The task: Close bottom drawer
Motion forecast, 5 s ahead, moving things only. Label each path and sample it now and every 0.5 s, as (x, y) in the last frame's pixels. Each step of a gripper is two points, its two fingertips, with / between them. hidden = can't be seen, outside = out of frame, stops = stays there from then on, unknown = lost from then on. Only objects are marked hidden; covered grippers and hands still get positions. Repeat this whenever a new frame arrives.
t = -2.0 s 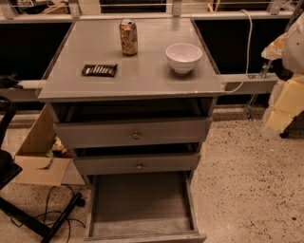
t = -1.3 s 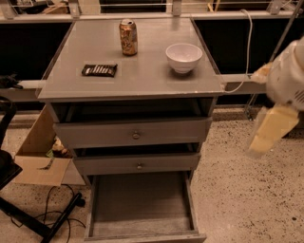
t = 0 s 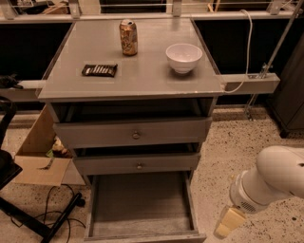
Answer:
robot gripper with yellow fingers: (232, 178)/(219, 236) (219, 186)/(204, 235) (201, 200)/(189, 237) (190, 213)/(182, 237) (184, 230)/(183, 234) (185, 234)/(186, 239) (191, 241)/(192, 241) outside outside outside (183, 241)/(183, 241)

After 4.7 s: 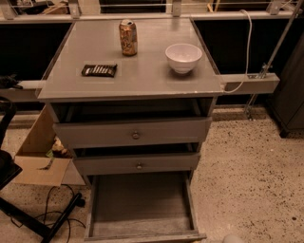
grey wooden drawer with knob: (143, 207) (142, 205) (142, 203) (141, 199) (141, 193) (141, 189) (141, 185) (140, 179) (140, 175) (140, 171) (140, 167)
robot gripper with yellow fingers: (185, 241)/(185, 241) (182, 241)/(182, 241) (176, 241)/(176, 241) (170, 238)/(170, 241) (165, 235)/(165, 237) (167, 227)/(167, 229) (169, 218)/(169, 221) (170, 212)/(170, 214) (171, 209)/(171, 211) (172, 203)/(172, 206) (173, 196)/(173, 199)

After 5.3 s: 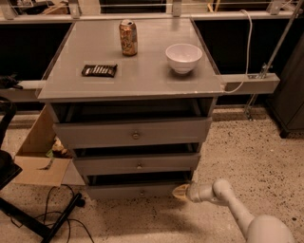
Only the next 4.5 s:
robot gripper with yellow fingers: (173, 191)/(173, 194) (173, 191)/(173, 194) (173, 191)/(173, 194) (175, 183)/(172, 206) (176, 181)/(173, 210) (175, 183)/(172, 204) (173, 190)/(172, 194) (183, 189)/(182, 192) (200, 184)/(199, 187) (221, 176)/(220, 180)

